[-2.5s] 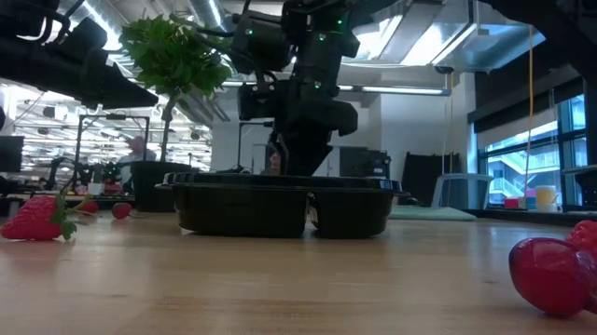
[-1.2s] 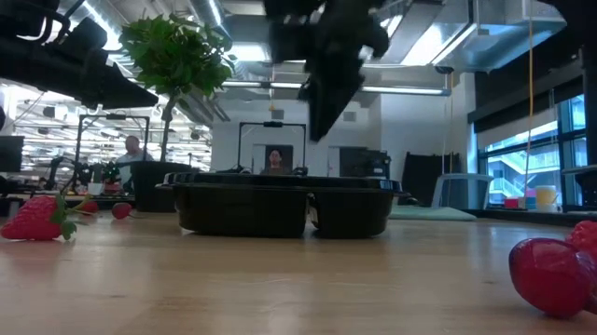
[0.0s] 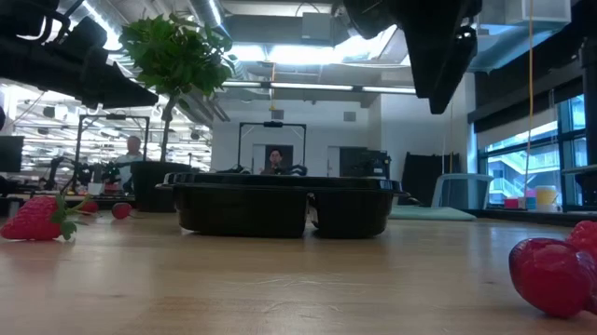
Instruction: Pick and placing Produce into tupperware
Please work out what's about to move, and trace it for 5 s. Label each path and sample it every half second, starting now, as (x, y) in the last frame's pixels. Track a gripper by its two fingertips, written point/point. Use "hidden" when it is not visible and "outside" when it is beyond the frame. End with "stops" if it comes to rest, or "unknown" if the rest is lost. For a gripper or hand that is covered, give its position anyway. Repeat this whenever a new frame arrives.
robot's left gripper: (155, 103)/(158, 101) (155, 104)/(157, 102) (150, 118)/(153, 117) (150, 120)/(152, 118) (150, 119)/(153, 118) (150, 119)/(153, 118) (150, 119)/(153, 118) (150, 119)/(153, 118) (150, 120)/(152, 118) stops
robot's right gripper: (425, 97)/(439, 114) (435, 96)/(457, 114) (472, 102)/(476, 113) (471, 134)/(491, 160) (447, 121)/(465, 158) (482, 145)/(477, 170) (465, 112)/(466, 147) (446, 26)/(446, 90) (550, 134)/(532, 170) (582, 195)/(556, 215) outside/(582, 264)

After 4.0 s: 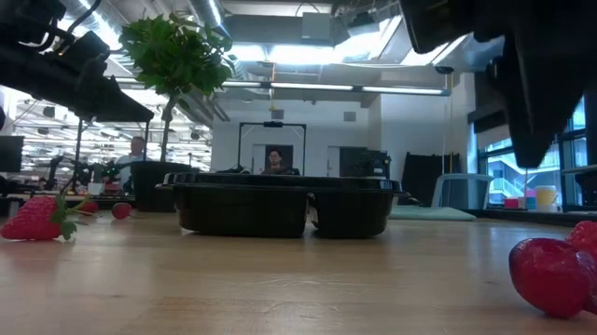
red strawberry: (586, 241) (586, 241) (586, 241) (586, 241) (586, 241) (581, 243) (578, 243) (562, 230) (290, 75) hidden hidden
robot's right gripper: (550, 134)/(532, 170) (582, 195)/(556, 215) outside/(582, 264) outside/(581, 280) outside/(581, 282) outside/(590, 284) (595, 295)/(582, 284) (571, 258)/(563, 253) (272, 74)/(281, 87) (236, 183)/(245, 184) (250, 208)/(261, 207)

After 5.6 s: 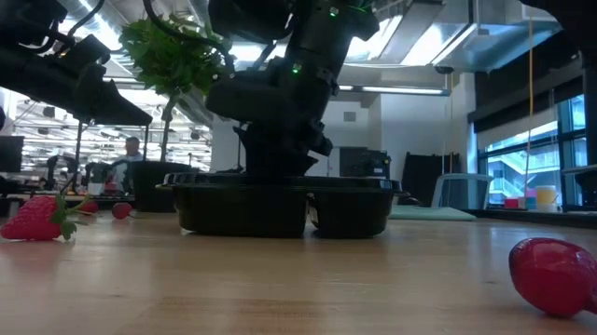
robot's right gripper: (247, 207)/(260, 207) (235, 189)/(250, 192) (233, 133)/(248, 141) (381, 51)/(378, 69) (515, 40)/(507, 52) (475, 43)/(473, 53) (440, 52)/(443, 60) (436, 52)/(440, 60) (434, 51)/(438, 60) stops

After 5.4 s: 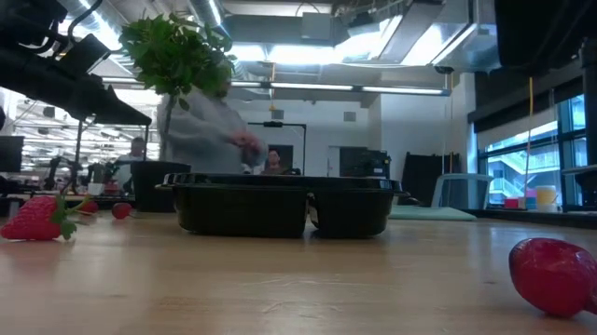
dark red cherry: (553, 277) (553, 277) (553, 277) (553, 277) (553, 277) (553, 277) (535, 226) (463, 146) (352, 135) hidden hidden
robot's right gripper: (520, 66)/(530, 77) (547, 187)/(548, 183) (524, 182)/(529, 184) (517, 178)/(523, 183) (567, 297)/(556, 255) outside/(561, 301) (593, 318)/(585, 300) (415, 127)/(419, 126) (329, 140)/(332, 140) (335, 146)/(338, 145) (355, 207)/(357, 203)

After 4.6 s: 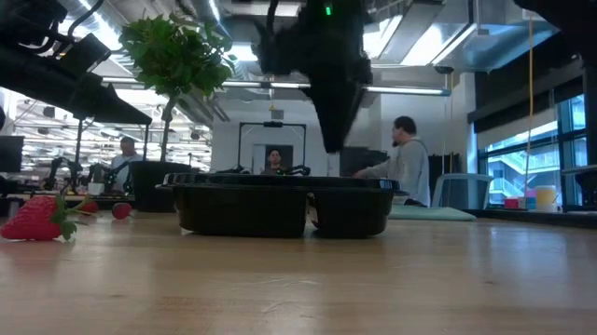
black plastic container: (283, 205) (285, 205) (296, 205) stops
robot's right gripper: (335, 154)/(338, 153) (357, 212)/(359, 208) (358, 215)/(363, 206) (352, 163)/(358, 151) (442, 67)/(451, 73) outside outside outside outside outside (475, 166)/(489, 172)

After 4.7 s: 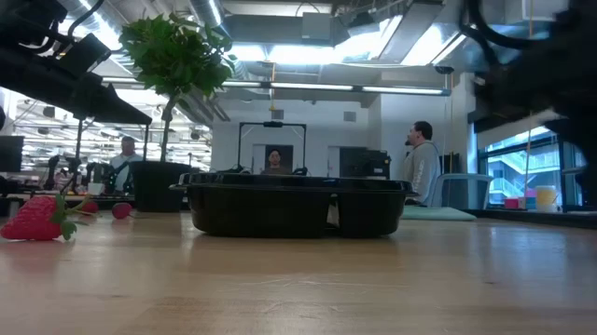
robot's right gripper: outside (365, 114)/(378, 125) (262, 120)/(273, 129) (258, 175)/(271, 181) (255, 174)/(273, 182) (287, 139)/(304, 152) (539, 104)/(561, 112) outside outside outside outside

